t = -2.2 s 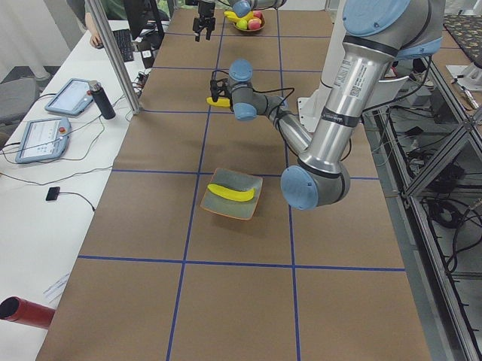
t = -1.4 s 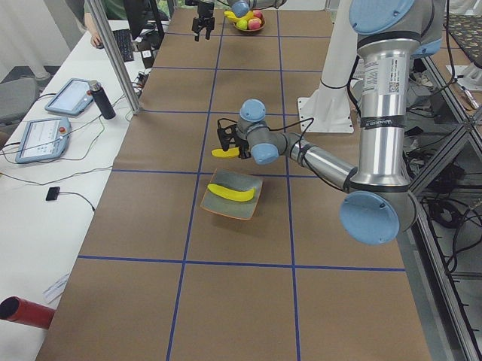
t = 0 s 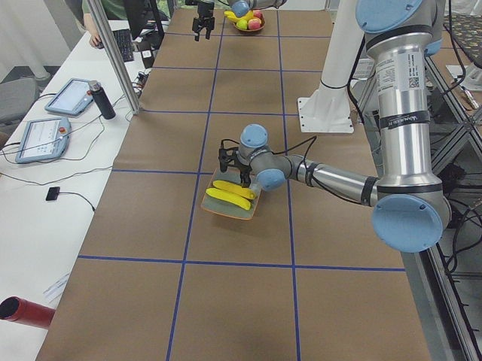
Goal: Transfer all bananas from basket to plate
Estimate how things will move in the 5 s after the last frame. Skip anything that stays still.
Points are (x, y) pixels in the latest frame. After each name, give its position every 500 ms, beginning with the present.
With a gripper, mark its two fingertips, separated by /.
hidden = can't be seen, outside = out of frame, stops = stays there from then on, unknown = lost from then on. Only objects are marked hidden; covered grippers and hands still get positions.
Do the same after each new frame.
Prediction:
robot's left gripper: (242, 184)/(240, 167) (234, 179)/(232, 159) (213, 157)/(210, 137) (205, 153)/(202, 134) (201, 152)/(198, 133) (200, 152)/(197, 134) (200, 154)/(196, 135) (199, 155)/(196, 137) stops
robot's right gripper: (198, 42)/(208, 40) (198, 37)/(207, 35) (201, 25)/(208, 22) (211, 17)/(214, 12) (219, 9)/(220, 3) (221, 7)/outside (221, 9)/(226, 2) (224, 13)/(229, 5) (226, 17)/(231, 9) stops

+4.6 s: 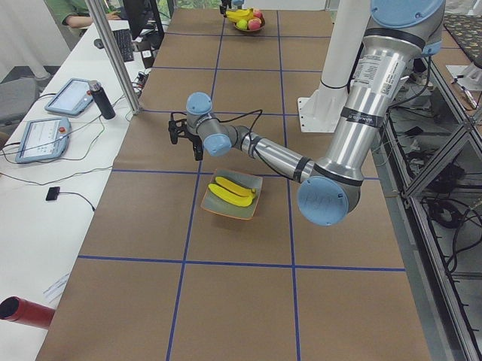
yellow banana: (238, 14) (238, 14) (238, 14) (238, 14) (238, 14) (238, 14) (238, 14) (238, 14) (238, 13) (237, 12) (228, 12)
robot's right gripper: (227, 18)/(232, 9) (227, 16)/(231, 7) (227, 16)/(231, 8) (228, 16)/(232, 9) (228, 17)/(231, 10) (228, 17)/(231, 10) (228, 18)/(231, 11) (228, 18)/(230, 12) (227, 17)/(229, 14) (226, 15)/(228, 11) (226, 2)/outside

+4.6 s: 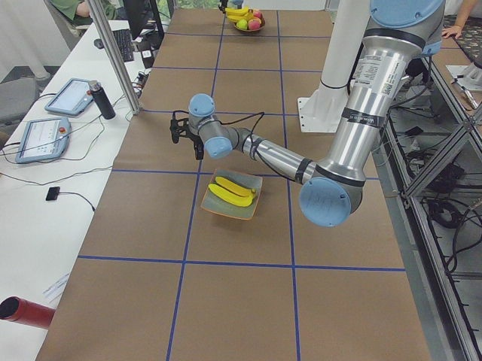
yellow banana: (236, 11) (226, 12) (215, 13) (206, 18) (208, 42) (215, 54) (221, 65) (221, 69) stops
robot's left gripper: (198, 157)/(196, 138) (198, 157)/(196, 138) (199, 158)/(197, 139) (200, 154)/(198, 136) (203, 130)/(199, 112) (208, 104)/(204, 85) (221, 91)/(219, 72) (230, 83)/(228, 65) (232, 79)/(231, 60) stops
robot's right gripper: (226, 12)/(228, 9) outside outside (193, 16)/(195, 14) (192, 40)/(196, 37) (199, 59)/(204, 56) (203, 65)/(207, 62) (203, 68)/(207, 66) (204, 70)/(209, 68) (205, 70)/(210, 68) (208, 68)/(212, 66)

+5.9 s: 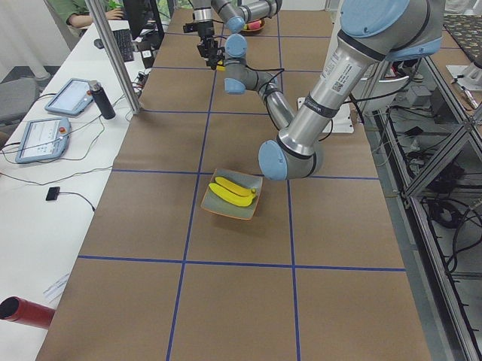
yellow banana: (228, 69) (229, 69) (229, 69) (229, 69) (227, 69) (224, 69) (228, 88) (234, 115) (241, 142) (245, 159) (248, 168)
robot's left gripper: (233, 76)/(232, 57) (233, 76)/(232, 57) (234, 76)/(233, 58) (235, 72)/(235, 62) (235, 72)/(235, 63) (235, 72)/(235, 63) (234, 90)/(233, 82) (239, 115)/(237, 106) (243, 149)/(244, 140) (249, 172)/(250, 163) (250, 177)/(251, 167)
robot's right gripper: (210, 67)/(214, 66) (211, 66)/(214, 65) (211, 66)/(215, 65) (211, 66)/(215, 65) (211, 66)/(216, 64) (208, 62)/(218, 60) (203, 51)/(213, 50) stops

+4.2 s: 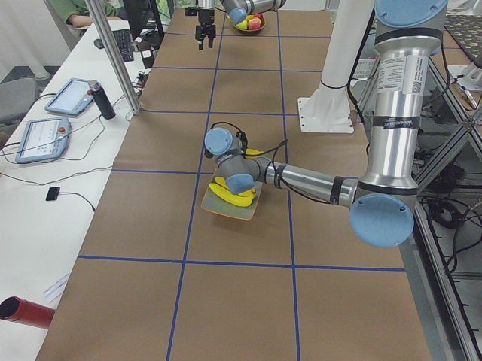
yellow banana: (243, 153) (246, 163) (249, 172) (251, 180) (252, 183) (253, 185) stops
robot's left gripper: (245, 162)/(247, 152) (250, 175)/(251, 165) (250, 178)/(251, 168) (249, 182)/(250, 163) (248, 181)/(249, 160) (238, 166)/(237, 145) (212, 146)/(210, 125) (198, 140)/(195, 119) stops
robot's right gripper: (202, 51)/(211, 49) (202, 51)/(211, 49) (202, 52)/(211, 50) (202, 52)/(211, 50) (202, 52)/(211, 50) (200, 49)/(209, 47) (199, 42)/(208, 40) (206, 27)/(211, 23) (220, 12)/(223, 6) (225, 11)/(227, 4) (227, 14)/(230, 7)

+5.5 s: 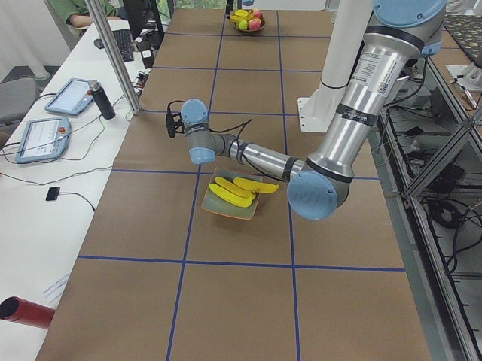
curved yellow banana: (241, 17) (242, 17) (239, 13) (236, 7) (233, 2) (221, 3) (211, 19) (209, 39) (212, 52) (217, 64) (221, 73)
robot's left gripper: (197, 141)/(194, 121) (197, 143)/(194, 122) (197, 144)/(194, 124) (196, 144)/(194, 124) (196, 144)/(194, 124) (198, 144)/(196, 123) (198, 137)/(197, 117) (201, 122)/(198, 103) (210, 97)/(204, 78) (217, 86)/(210, 68) (222, 85)/(215, 66)
robot's right gripper: (231, 19)/(233, 12) (233, 24)/(235, 16) (233, 24)/(234, 19) (231, 21)/(231, 18) (228, 8)/(229, 5) (213, 3)/(214, 0) (198, 23)/(201, 21) (194, 43)/(198, 42) (196, 61)/(200, 59) (201, 72)/(206, 71) (204, 75)/(208, 73)

